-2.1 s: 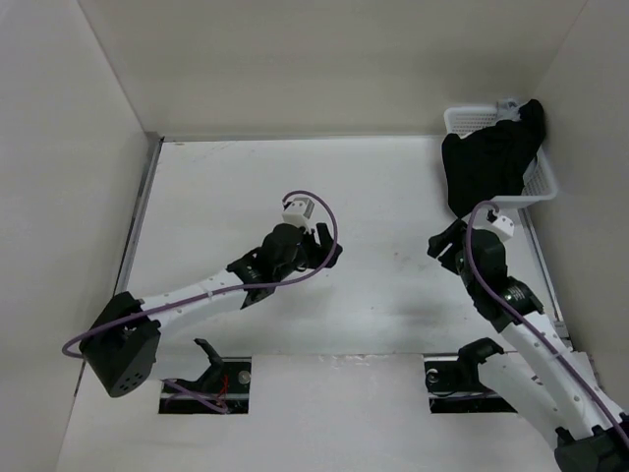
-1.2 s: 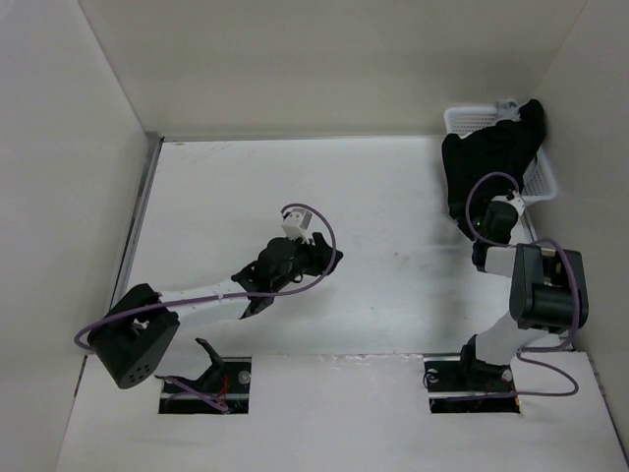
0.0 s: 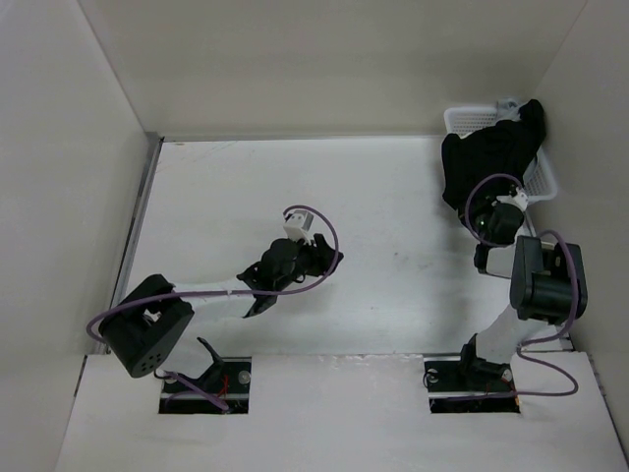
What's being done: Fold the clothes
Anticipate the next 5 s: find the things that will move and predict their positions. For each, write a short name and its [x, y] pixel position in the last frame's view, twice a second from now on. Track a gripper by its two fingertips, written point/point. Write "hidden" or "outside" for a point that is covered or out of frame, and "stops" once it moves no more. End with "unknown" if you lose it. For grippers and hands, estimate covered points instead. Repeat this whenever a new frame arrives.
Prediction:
black tank top: [489, 158] [499, 146] [427, 217] [361, 261] [343, 241] [324, 221] [322, 218] [322, 218] [313, 227] [307, 234] [307, 234]
robot's left gripper: [328, 251]/[342, 254] [328, 251]/[341, 253] [300, 228]/[313, 226] [255, 226]/[265, 217] [252, 219]/[260, 210] [255, 262]/[264, 254] [259, 250]/[270, 243] [261, 247]/[272, 240] [261, 238]/[264, 237] [251, 265]/[254, 263] [244, 260]/[246, 258]
robot's right gripper: [460, 202]/[460, 202] [517, 104]/[517, 104] [529, 31]/[529, 31] [329, 97]/[329, 97] [357, 73]/[357, 73] [397, 258]/[397, 258] [411, 256]/[411, 256] [412, 256]/[412, 256] [414, 266]/[416, 269] [391, 278]/[402, 283] [387, 290]/[394, 292]

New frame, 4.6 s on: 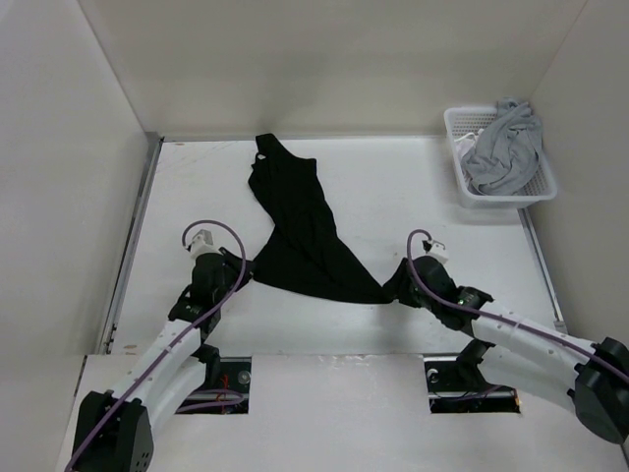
black tank top: [307, 234] [307, 234] [307, 234] [307, 234] [306, 231] [305, 212] [308, 196] [304, 205] [311, 151] [320, 175] [322, 233]
robot's left gripper: [250, 264]/[252, 262] [245, 261]/[248, 258] [245, 257]/[247, 255] [244, 255]/[247, 253] [245, 255]/[247, 253] [228, 181]/[229, 180] [97, 90]/[98, 89] [197, 118]/[198, 116] [163, 49]/[164, 46] [222, 218]/[223, 217] [226, 281]/[227, 279]
robot's right gripper: [385, 285]/[397, 289] [387, 292]/[393, 295] [387, 294]/[392, 297] [384, 294]/[391, 298] [388, 298]/[388, 298] [410, 213]/[410, 213] [511, 101]/[511, 101] [402, 103]/[402, 103] [433, 34]/[433, 34] [403, 232]/[403, 232] [387, 329]/[387, 329]

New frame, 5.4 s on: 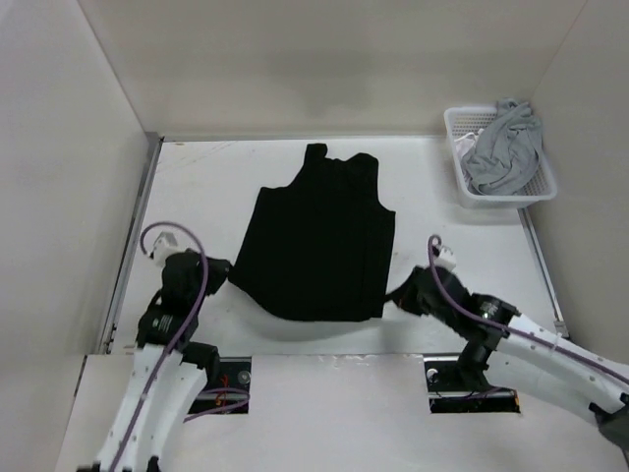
black tank top: [320, 242] [324, 220] [328, 198] [329, 189] [329, 189] [328, 189] [326, 191] [324, 200] [323, 235] [320, 257] [315, 233]
robot's left gripper: [225, 262]/[227, 260] [253, 127]/[255, 124] [241, 214]/[247, 206] [251, 227]/[256, 219] [253, 219]/[255, 215] [251, 219]/[251, 217] [248, 223]/[249, 221] [242, 210]/[243, 208] [202, 181]/[202, 180] [228, 196]/[229, 194] [232, 150]/[233, 149]
robot's right gripper: [389, 294]/[389, 294] [404, 142]/[404, 142] [396, 187]/[396, 187] [392, 226]/[396, 229] [394, 235]/[402, 242] [397, 234]/[402, 240] [394, 236]/[394, 236] [400, 218]/[400, 218] [452, 200]/[452, 200] [411, 193]/[411, 193] [388, 147]/[388, 147]

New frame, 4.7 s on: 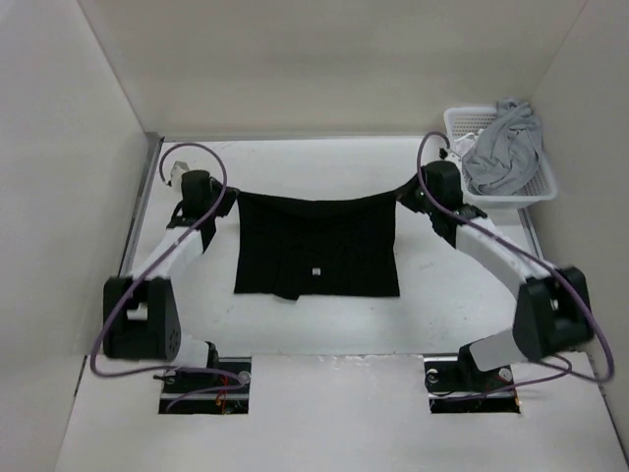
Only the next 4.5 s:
black tank top: [317, 246] [313, 223] [312, 214] [313, 221] [313, 224] [320, 229] [322, 232] [316, 233] [309, 232] [302, 232]
robot's left gripper: [235, 190]/[236, 188] [229, 165]/[230, 164] [231, 210]/[232, 208] [228, 236]/[230, 232] [290, 202]/[294, 199] [305, 238]/[308, 235] [298, 222]/[302, 218] [250, 231]/[254, 226] [238, 236]/[243, 229] [237, 244]/[249, 234]
robot's right gripper: [397, 189]/[397, 189] [390, 158]/[390, 158] [395, 217]/[395, 217] [389, 237]/[395, 242] [385, 233]/[391, 238] [392, 235]/[392, 235] [399, 211]/[399, 211] [289, 209]/[289, 209] [295, 231]/[301, 230] [390, 214]/[404, 218]

